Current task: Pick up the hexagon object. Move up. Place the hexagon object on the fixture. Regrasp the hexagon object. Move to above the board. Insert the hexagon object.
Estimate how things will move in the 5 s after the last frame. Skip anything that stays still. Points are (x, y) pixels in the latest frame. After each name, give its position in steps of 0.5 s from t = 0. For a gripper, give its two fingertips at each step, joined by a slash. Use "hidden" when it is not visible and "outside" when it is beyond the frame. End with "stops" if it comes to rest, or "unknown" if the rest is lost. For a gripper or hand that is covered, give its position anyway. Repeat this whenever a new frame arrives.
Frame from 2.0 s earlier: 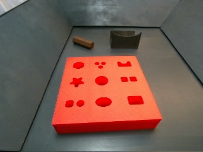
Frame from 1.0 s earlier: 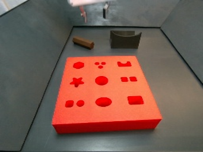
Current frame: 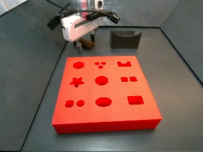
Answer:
brown hexagonal peg: (83, 43) (83, 43) (83, 43) (83, 43) (82, 35) (81, 24) (80, 10) hidden hidden hidden hidden
gripper: (93, 43)/(82, 51) (90, 46)/(86, 49) (90, 45)/(85, 49) (90, 46)/(85, 50) (90, 38)/(85, 41) (90, 28)/(84, 31) (89, 14)/(83, 17) (92, 1)/(85, 4) outside outside outside

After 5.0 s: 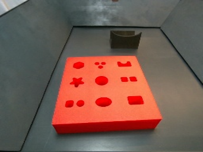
brown hexagonal peg: hidden hidden hidden (126, 11) (125, 27) (125, 35) stops
gripper: outside (128, 4)/(118, 4) (134, 4)/(124, 4) (133, 13)/(123, 14) (131, 30)/(123, 29) (131, 35)/(123, 35) (138, 30)/(119, 30) (141, 16)/(121, 16) (146, 3)/(123, 2) (146, 1)/outside (145, 2)/outside

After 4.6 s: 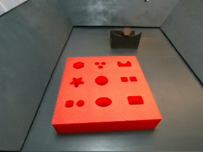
brown hexagonal peg: (125, 36) (125, 36) (125, 36) (125, 36) (125, 36) (125, 36) (125, 36) hidden hidden hidden (139, 17)
gripper: (146, 2)/outside (144, 1)/outside outside outside outside (138, 5)/(117, 4) (135, 21)/(116, 21) (134, 32)/(115, 32) (134, 34)/(116, 34) (134, 29)/(126, 29) (147, 11)/(137, 11)

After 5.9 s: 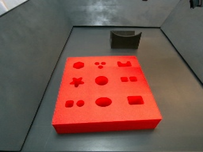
brown hexagonal peg: hidden hidden hidden hidden hidden (93, 2) (84, 17) (76, 39) (76, 51) (75, 52) (79, 55)
gripper: outside outside outside outside outside outside (94, 11)/(78, 9) (80, 38)/(66, 37) (85, 47)/(72, 47) (81, 47)/(69, 47) (87, 49)/(74, 49)

